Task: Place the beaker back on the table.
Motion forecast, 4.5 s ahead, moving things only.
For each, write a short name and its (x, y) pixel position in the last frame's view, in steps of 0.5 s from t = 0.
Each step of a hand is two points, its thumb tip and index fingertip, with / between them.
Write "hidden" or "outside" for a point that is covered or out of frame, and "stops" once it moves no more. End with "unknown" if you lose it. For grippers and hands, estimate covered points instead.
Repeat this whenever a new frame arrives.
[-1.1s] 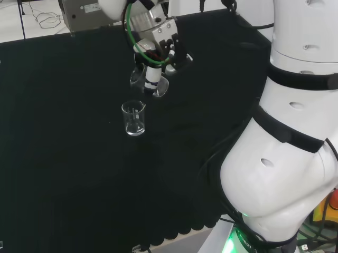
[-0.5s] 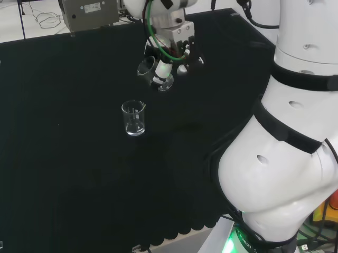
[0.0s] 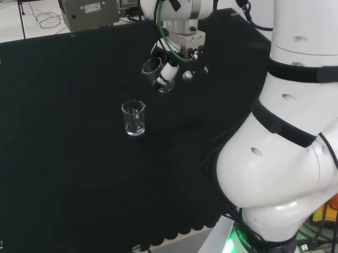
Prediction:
clear glass beaker: (158, 75) (156, 83) (152, 87) (149, 90) (150, 92) stops
five-fingered robot hand: (157, 87)/(152, 66) (155, 93)/(150, 73) (151, 97)/(146, 76) (149, 100)/(144, 79) (149, 101)/(145, 81) (149, 102)/(147, 83) (151, 104)/(147, 84) (152, 105)/(145, 83) (152, 101)/(144, 78) (152, 96)/(144, 73)

